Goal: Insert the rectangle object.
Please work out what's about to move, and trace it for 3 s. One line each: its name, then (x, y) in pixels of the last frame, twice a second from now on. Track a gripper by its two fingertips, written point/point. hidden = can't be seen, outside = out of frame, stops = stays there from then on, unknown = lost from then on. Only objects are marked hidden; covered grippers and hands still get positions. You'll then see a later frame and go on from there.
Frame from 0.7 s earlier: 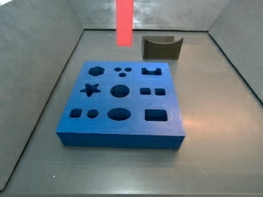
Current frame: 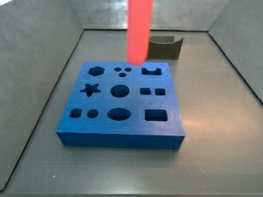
red rectangular block: (139, 23) (159, 36) (155, 46) (150, 61) (154, 72) (160, 79) (163, 78)
gripper: outside (176, 12)/(150, 8) (168, 32)/(148, 24) (156, 56)/(143, 44) (161, 67)/(153, 53) (161, 78)/(158, 63) (166, 76)/(163, 62)

